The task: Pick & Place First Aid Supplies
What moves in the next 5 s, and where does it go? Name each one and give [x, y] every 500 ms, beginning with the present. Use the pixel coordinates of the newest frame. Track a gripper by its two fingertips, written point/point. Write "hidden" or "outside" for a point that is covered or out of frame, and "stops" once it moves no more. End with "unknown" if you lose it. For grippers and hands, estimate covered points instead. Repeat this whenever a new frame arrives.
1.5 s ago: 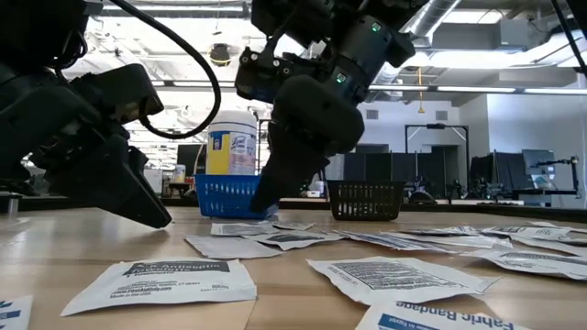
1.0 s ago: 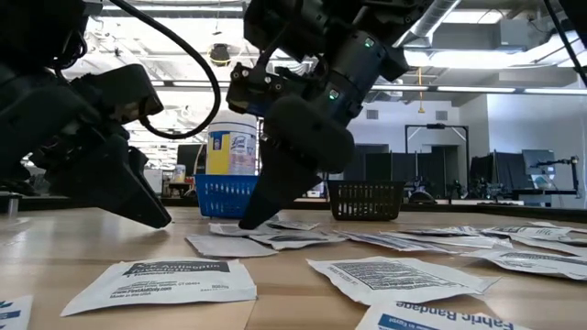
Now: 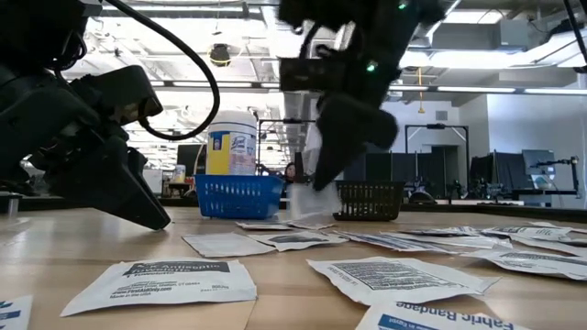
white antiseptic towelette packet: [263, 226] [263, 226] [263, 226] [263, 226] [263, 226] [262, 226] [268, 218] [292, 180] [360, 143] [353, 158] [341, 177]
white antiseptic towelette packet: [307, 225] [307, 225] [306, 225] [305, 225] [305, 225] [305, 225] [310, 221] [329, 215] [329, 225] stops
robot's right gripper: [314, 186]/[314, 186] [372, 141]/[372, 141] [359, 164]/[360, 163] [327, 136]/[331, 138] [273, 196]/[271, 193] [265, 241]/[261, 231] [274, 241]/[274, 239] [282, 165]/[282, 165] [367, 161]/[367, 160] [360, 179]/[362, 176] [340, 168]/[340, 169]

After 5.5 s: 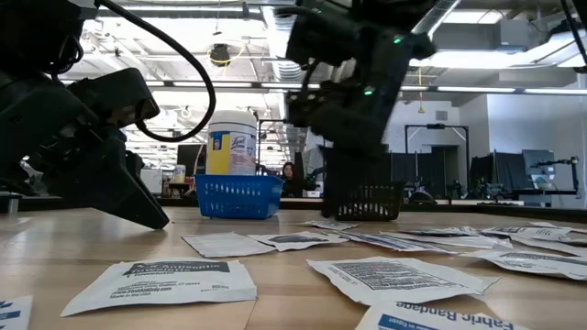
white antiseptic towelette packet: [329, 225] [327, 222] [327, 201] [376, 154] hidden hidden hidden hidden hidden hidden hidden
robot's left gripper: [162, 226]/[157, 226] [163, 226]/[158, 226] [163, 225]/[158, 225] [162, 226]/[156, 225] [162, 225]/[157, 224] [188, 159]/[177, 148] outside outside outside outside outside
robot's right gripper: [324, 218]/[327, 217] [323, 245]/[324, 243] [320, 197]/[320, 197] [369, 151]/[370, 151] [366, 180]/[370, 175] [355, 141]/[354, 139] [359, 73]/[354, 80] [353, 87]/[346, 95] [355, 90]/[347, 99] [353, 86]/[345, 95] [352, 84]/[344, 93]

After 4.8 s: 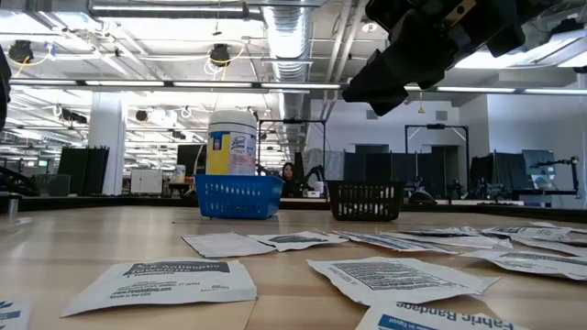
white antiseptic towelette packet: hidden hidden [153, 227] [216, 220] [212, 218] [207, 214] [214, 200] [268, 148] [300, 116] hidden hidden
robot's left gripper: outside outside [198, 223]/[198, 223] [218, 224]/[218, 224] [219, 223]/[219, 223] [220, 222]/[220, 222] [222, 221]/[222, 221] [227, 216]/[228, 216] [227, 216]/[227, 216] [229, 214]/[229, 214] [231, 212]/[231, 212]
robot's right gripper: [352, 85]/[344, 94] [352, 84]/[344, 93] [320, 61]/[315, 69] [255, 172]/[248, 167] [239, 233]/[236, 220] [231, 223]/[229, 213] [232, 220]/[232, 219] [266, 194]/[266, 194] [357, 119]/[357, 119] [361, 158]/[361, 157] [336, 141]/[341, 139]

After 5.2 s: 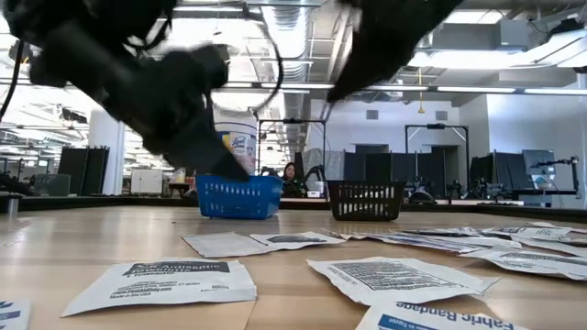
plain white packet: [227, 245] [227, 245] [231, 242] [239, 223] [249, 194] [238, 171] hidden hidden hidden hidden hidden
white packet with dark label: [296, 240] [296, 240] [297, 240] [309, 237] [316, 236] [316, 236] [316, 236] [316, 236] [316, 236] [305, 236] [302, 235]
robot's left gripper: [248, 182]/[248, 182] [232, 163]/[229, 159] [231, 235]/[222, 235] [224, 253]/[221, 254] [257, 139]/[257, 139] [232, 154]/[236, 154] [234, 176]/[237, 177] [246, 143]/[245, 138] [173, 173]/[166, 169] [176, 168]/[169, 164] [176, 169]/[169, 165]
robot's right gripper: [326, 102]/[328, 104] [352, 70]/[350, 75] [336, 91]/[331, 99] [337, 86]/[332, 94] [336, 87]/[331, 94] [336, 87]/[332, 95] [336, 87]/[331, 95] [345, 88]/[337, 95] [315, 166]/[307, 169] [310, 271]/[296, 260] [308, 270]/[308, 270]

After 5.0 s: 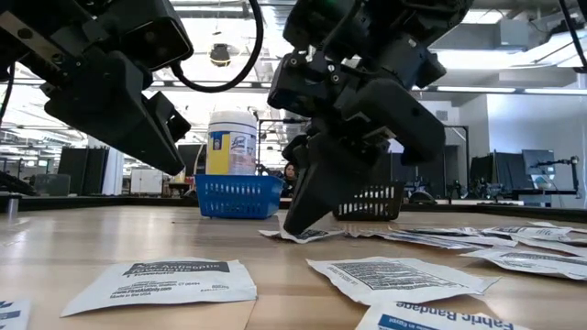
white packet with dark label: [302, 235] [323, 236] [334, 237] [324, 237] [303, 237] [306, 236] [313, 235] [320, 235] [313, 233] [302, 228] [310, 197]
robot's right gripper: [307, 269]/[307, 269] [308, 233]/[307, 233] [316, 180]/[316, 180] [321, 233]/[313, 229] [296, 256]/[289, 250] [293, 251]/[291, 250] [307, 211]/[305, 210] [339, 244]/[326, 234] [329, 243]/[316, 236] [311, 235]/[310, 234] [313, 186]/[313, 186]

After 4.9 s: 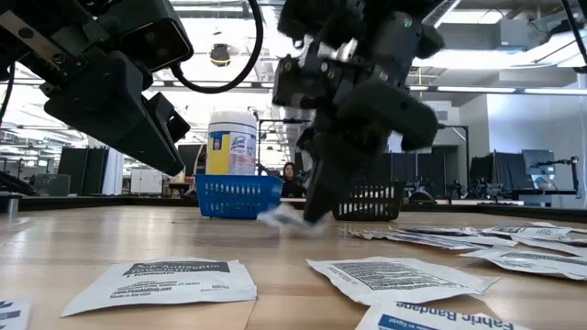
white packet with dark label: [292, 220] [360, 133] hidden hidden hidden hidden hidden hidden hidden hidden hidden
white antiseptic towelette packet: [166, 283] [166, 283] [166, 283] [166, 283] [166, 283] [177, 276] [242, 252] [315, 234] [315, 233] [314, 230] [311, 228]
robot's left gripper: [175, 169]/[169, 165] [183, 165]/[177, 161] [188, 159]/[182, 155] [179, 155]/[173, 150] [114, 91]/[101, 81] [102, 43]/[87, 32] [104, 49]/[89, 39] [101, 60]/[86, 50] stops
robot's right gripper: [306, 219]/[306, 219] [368, 134]/[368, 134] [369, 160]/[371, 158] [360, 76]/[347, 87] [291, 127]/[261, 133] [193, 243]/[171, 243] [266, 255]/[254, 251] [316, 204]/[307, 202] [314, 218]/[314, 217] [321, 250]/[321, 248] [317, 245]/[317, 245]

